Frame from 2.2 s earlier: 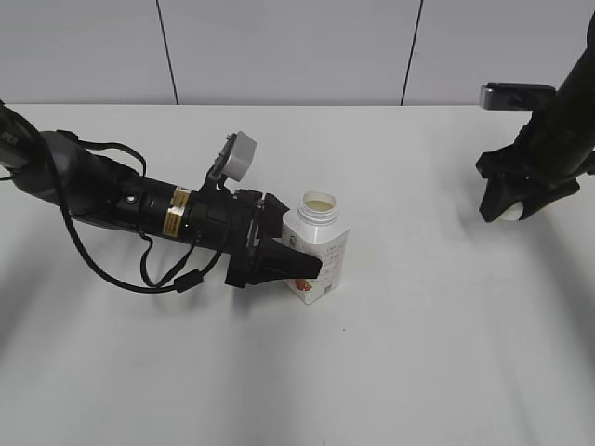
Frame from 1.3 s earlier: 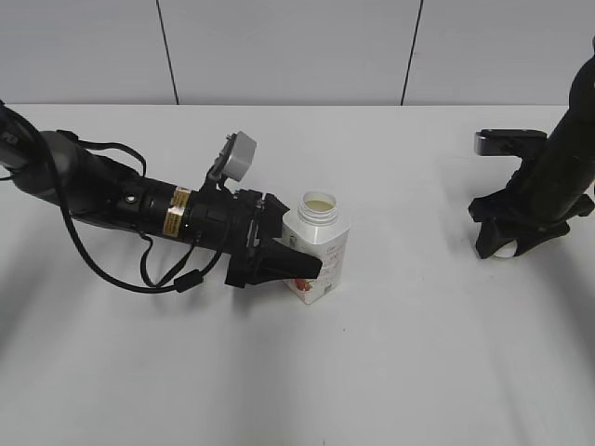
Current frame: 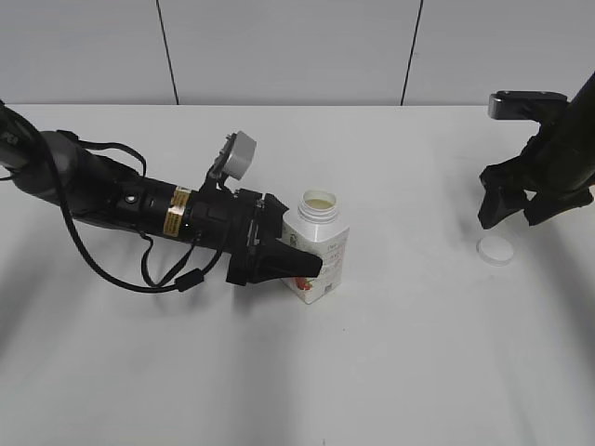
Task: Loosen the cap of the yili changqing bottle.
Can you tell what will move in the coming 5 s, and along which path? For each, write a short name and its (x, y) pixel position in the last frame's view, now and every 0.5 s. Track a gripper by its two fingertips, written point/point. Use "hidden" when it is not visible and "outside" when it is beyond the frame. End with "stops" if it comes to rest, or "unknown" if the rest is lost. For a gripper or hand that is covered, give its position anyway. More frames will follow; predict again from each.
robot's left gripper: (319, 246)/(319, 269) (319, 245)/(320, 267) (319, 244)/(320, 268) (318, 246)/(319, 270) (318, 252)/(317, 276) (317, 250)/(319, 275) (314, 250)/(314, 276) (315, 238)/(315, 265) (318, 214)/(318, 241) (320, 174)/(320, 201) (274, 91)/(283, 111)
robot's right gripper: (485, 225)/(526, 221) (485, 221)/(526, 217) (485, 221)/(525, 217) (485, 219)/(525, 215) (485, 219)/(525, 215) (485, 219)/(525, 215) (485, 219)/(525, 215) (484, 203)/(524, 199) (484, 197)/(524, 193) (485, 196)/(525, 192) (487, 170)/(528, 167)

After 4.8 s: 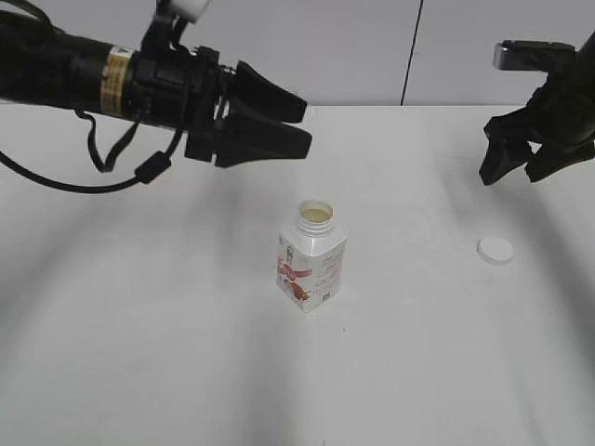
robot's left gripper: (303, 123)/(305, 148) (190, 58)/(215, 75) (58, 20)/(99, 37) (55, 44)/(92, 68) outside/(34, 127) (13, 128)/(59, 132) (47, 134)/(91, 132) (32, 143)/(79, 142) (15, 164)/(63, 164) outside/(7, 122) outside
robot's right gripper: (487, 181)/(527, 177) (490, 174)/(531, 171) (493, 181)/(534, 178) (495, 183)/(536, 180) (498, 187)/(539, 184) (502, 195)/(543, 192) (502, 195)/(549, 199) (527, 162)/(576, 163) (562, 120)/outside outside outside

